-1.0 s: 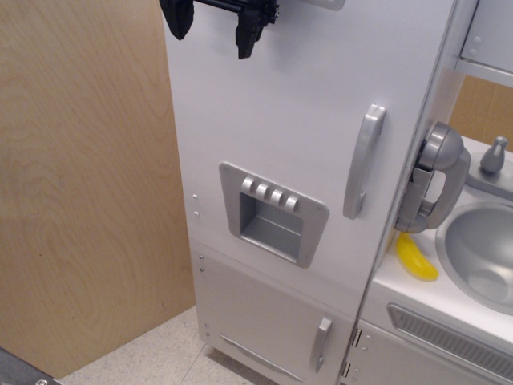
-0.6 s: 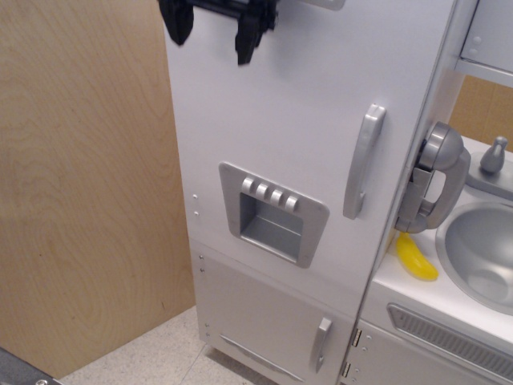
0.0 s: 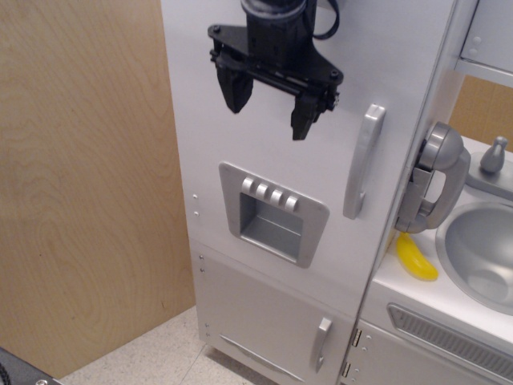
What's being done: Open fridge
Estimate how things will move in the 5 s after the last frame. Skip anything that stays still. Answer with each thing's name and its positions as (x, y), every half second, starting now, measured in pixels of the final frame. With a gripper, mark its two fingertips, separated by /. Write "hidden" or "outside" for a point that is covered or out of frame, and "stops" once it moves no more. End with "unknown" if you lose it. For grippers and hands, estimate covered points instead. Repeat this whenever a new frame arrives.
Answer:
white upper fridge door: (293, 133) (293, 133) (292, 134) (287, 138) (273, 148) (259, 154) (258, 155) (258, 155) (258, 155) (249, 161) (203, 189)
black robot gripper: (236, 113)/(298, 140) (283, 126)/(346, 150) (323, 139)/(373, 159) (335, 156)/(362, 167) (288, 172)/(323, 190) (233, 175)/(298, 210) (273, 213)/(341, 256) (337, 240)/(408, 288) (397, 224)/(464, 265) (328, 187)/(390, 226) (239, 183)/(302, 224)

